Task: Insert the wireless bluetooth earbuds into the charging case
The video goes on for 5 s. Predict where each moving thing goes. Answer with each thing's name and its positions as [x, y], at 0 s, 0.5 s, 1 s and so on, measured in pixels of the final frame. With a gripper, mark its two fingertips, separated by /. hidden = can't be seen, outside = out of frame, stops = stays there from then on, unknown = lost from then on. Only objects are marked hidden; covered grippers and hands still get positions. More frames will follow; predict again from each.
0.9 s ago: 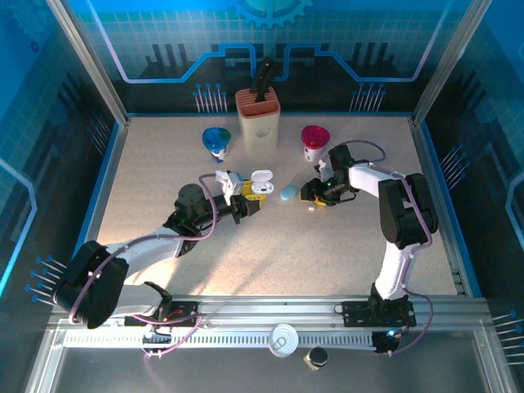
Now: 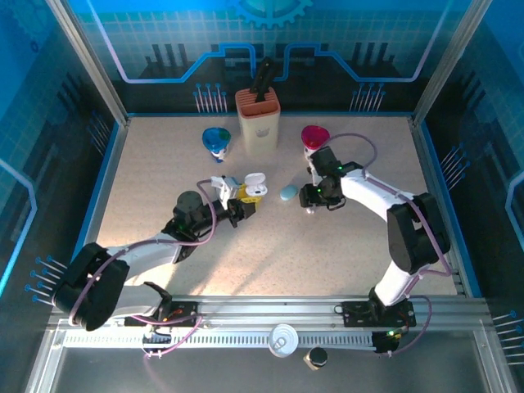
white oval charging case: [255, 186] [244, 184] [244, 184] [251, 184] [257, 184] [263, 184] [266, 183] [269, 183] stops
white wireless earbud: [310, 210] [309, 210] hidden hidden hidden [269, 185] hidden hidden hidden [272, 186] [274, 190]
robot's left gripper: [254, 190]/[260, 196] [244, 189]/[249, 195] [244, 189]/[249, 195] [244, 189]/[249, 195] [251, 191]/[256, 197] [265, 187]/[270, 194] [269, 186]/[274, 194] [268, 184]/[273, 192] [267, 185]/[272, 192] [267, 184]/[273, 191] [268, 190]/[273, 198]
robot's right gripper: [306, 202]/[321, 201] [304, 207]/[314, 202] [304, 211]/[310, 208] [306, 211]/[309, 209] [295, 188]/[298, 188] [266, 181]/[268, 181] [263, 183]/[266, 182] [262, 183]/[265, 183] [263, 183]/[270, 183] [271, 177]/[280, 175] [269, 173]/[277, 171]

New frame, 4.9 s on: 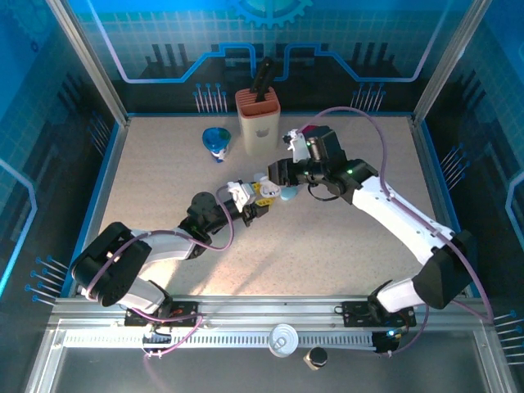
white oval charging case: [270, 187] [269, 184] [268, 181] [268, 181] [268, 181] [288, 193] [307, 212] [314, 225] stops
robot's left gripper: [268, 189]/[273, 197] [266, 184]/[272, 191] [267, 180]/[273, 188] [268, 180]/[273, 188] [268, 180]/[273, 187] [265, 180]/[278, 202] [270, 201]/[278, 229] [269, 208]/[275, 236] [252, 192]/[264, 218] [212, 177]/[237, 193] [178, 184]/[206, 189]
robot's right gripper: [269, 172]/[277, 171] [273, 176]/[283, 174] [273, 174]/[282, 179] [270, 177]/[278, 184] [272, 180]/[274, 183] [291, 185]/[294, 187] [312, 215]/[316, 218] [314, 219]/[324, 226] [323, 196]/[342, 204] [337, 178]/[365, 179] [343, 185]/[371, 183]

